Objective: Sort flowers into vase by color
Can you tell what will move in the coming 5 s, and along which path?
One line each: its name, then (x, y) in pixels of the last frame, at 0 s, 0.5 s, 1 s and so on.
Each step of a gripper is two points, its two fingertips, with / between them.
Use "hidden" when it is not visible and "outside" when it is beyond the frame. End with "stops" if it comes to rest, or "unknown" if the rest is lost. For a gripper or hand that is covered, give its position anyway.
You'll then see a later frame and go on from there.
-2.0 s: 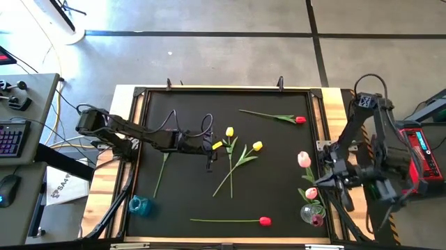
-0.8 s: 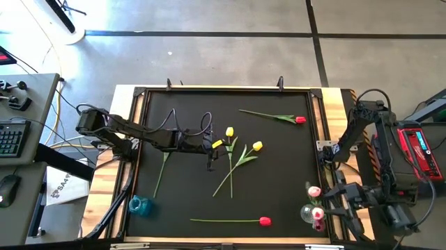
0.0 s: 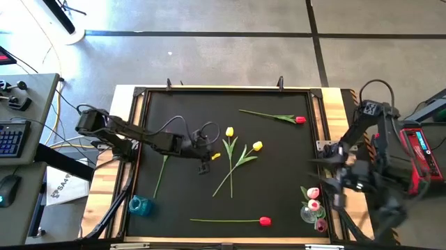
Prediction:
dark purple tulip: (164, 162) (164, 162) (164, 162) (165, 162) (165, 162) (165, 161) (174, 153) (192, 142) (207, 138) (219, 139) (223, 140)
left gripper: (208, 148)/(205, 164) (185, 151)/(180, 165) (173, 149)/(169, 160) (165, 147)/(162, 155) (168, 148)/(167, 151) (170, 148)/(169, 152) (179, 146)/(179, 148) (197, 136)/(197, 138) (213, 132)/(213, 134) (223, 138)/(223, 140) (227, 139)/(227, 141)
right gripper: (309, 160)/(308, 177) (289, 143)/(284, 153) (286, 138)/(280, 147) (283, 134)/(277, 143) (283, 135)/(277, 144) (283, 134)/(277, 144) (278, 134)/(272, 143) (260, 138)/(256, 147) (241, 141)/(239, 152) (232, 142)/(232, 152) (231, 143)/(230, 149)

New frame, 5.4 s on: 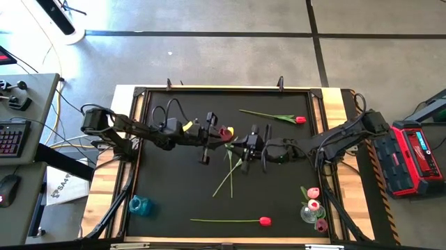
dark purple tulip: (226, 140) (241, 131) (289, 123) (300, 130) (305, 141) (304, 155) (307, 174) (313, 192) (319, 199) (320, 201) (317, 205)
left gripper: (231, 140)/(231, 142) (231, 135)/(229, 145) (225, 149)/(224, 156) (225, 148)/(224, 156) (225, 148)/(225, 156) (227, 150)/(227, 158) (228, 150)/(228, 158) stops
right gripper: (229, 144)/(229, 147) (244, 136)/(243, 138) (287, 128)/(286, 131) (301, 135)/(300, 137) (308, 145)/(308, 147) (309, 159)/(309, 161) (312, 176)/(313, 178) (320, 192)/(321, 194) (326, 195)/(328, 198) (327, 194)/(331, 200) (327, 193)/(335, 203)

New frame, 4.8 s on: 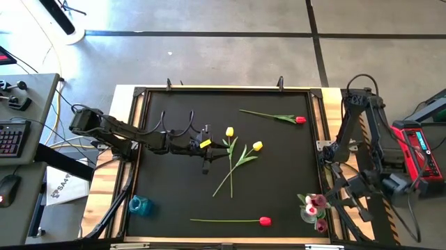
left gripper: (230, 147)/(229, 154) (230, 148)/(229, 156) (230, 129)/(230, 137) (249, 114)/(249, 122) (261, 108)/(263, 116) (260, 108)/(261, 116) (249, 100)/(251, 107) (232, 87)/(234, 93) (217, 91)/(220, 97) (206, 105)/(208, 112) (198, 116)/(199, 123)
right gripper: (325, 194)/(331, 203) (330, 192)/(340, 203) (318, 154)/(320, 165) (302, 142)/(298, 151) (290, 140)/(284, 148) (283, 131)/(281, 141) (281, 119)/(280, 131) (273, 112)/(270, 124) (267, 109)/(263, 121) stops

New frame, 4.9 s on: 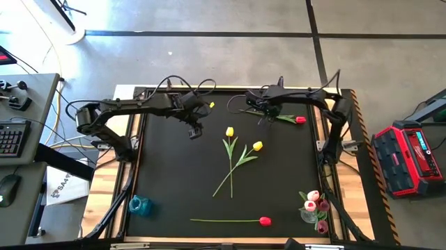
red tulip with leaves: (278, 117) (278, 117) (278, 117) (276, 124) (252, 130) (241, 138) (234, 143) (235, 147) (233, 144) (224, 135) (213, 124)
left gripper: (198, 117)/(199, 124) (199, 116)/(200, 123) (199, 115)/(201, 122) (203, 113)/(205, 126) (217, 119)/(217, 132) (223, 127)/(221, 139) (226, 133)/(224, 141) (225, 138)/(223, 142) (225, 141)/(224, 143) (220, 137)/(220, 139) (211, 131)/(211, 133)
right gripper: (263, 110)/(261, 120) (263, 112)/(262, 118) (263, 113)/(262, 116) (266, 115)/(264, 117) (249, 124)/(247, 126) (237, 132)/(236, 134) (231, 138)/(229, 140) (237, 140)/(231, 143) (256, 128)/(250, 137) (259, 122)/(255, 134) (245, 125)/(242, 136)

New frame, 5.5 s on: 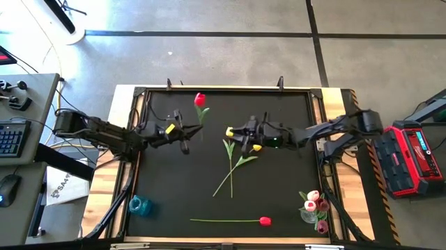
red tulip with leaves: (201, 113) (209, 116) (216, 123) (219, 126) (219, 130) (219, 135) (220, 137) (222, 140) (221, 141) (220, 144) (220, 148)
left gripper: (203, 125)/(203, 127) (209, 128)/(209, 130) (214, 133)/(214, 136) (214, 135)/(214, 137) (213, 138)/(213, 140) (214, 141)/(214, 144) (215, 142)/(215, 147) (217, 144)/(217, 150) (217, 145)/(217, 155) (218, 148)/(218, 155) (220, 151)/(220, 156)
right gripper: (231, 129)/(229, 139) (207, 137)/(205, 145) (202, 136)/(201, 143) (209, 133)/(206, 141) (213, 134)/(210, 141) (214, 136)/(213, 141) (217, 140)/(216, 144) (220, 143)/(219, 146) (220, 144)/(220, 147) (220, 146)/(220, 149) (220, 146)/(220, 153)

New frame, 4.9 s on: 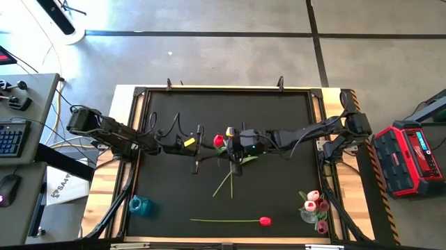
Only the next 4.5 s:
red tulip with leaves: (220, 147) (203, 149) (156, 163) (130, 181) (126, 193) (135, 198) (148, 186) (157, 172) stops
left gripper: (220, 149)/(220, 156) (204, 153)/(204, 155) (157, 165)/(156, 167) (131, 179)/(129, 180) (128, 188)/(125, 190) (135, 192)/(128, 196) (145, 174)/(137, 183) (155, 153)/(147, 164) (157, 152)/(151, 163) (158, 151)/(155, 162)
right gripper: (220, 148)/(220, 151) (220, 144)/(219, 155) (223, 144)/(221, 155) (225, 144)/(223, 155) (226, 145)/(224, 156) (225, 147)/(225, 158) (227, 144)/(229, 155) (229, 140)/(233, 150) (228, 144)/(233, 153) (226, 148)/(233, 156)

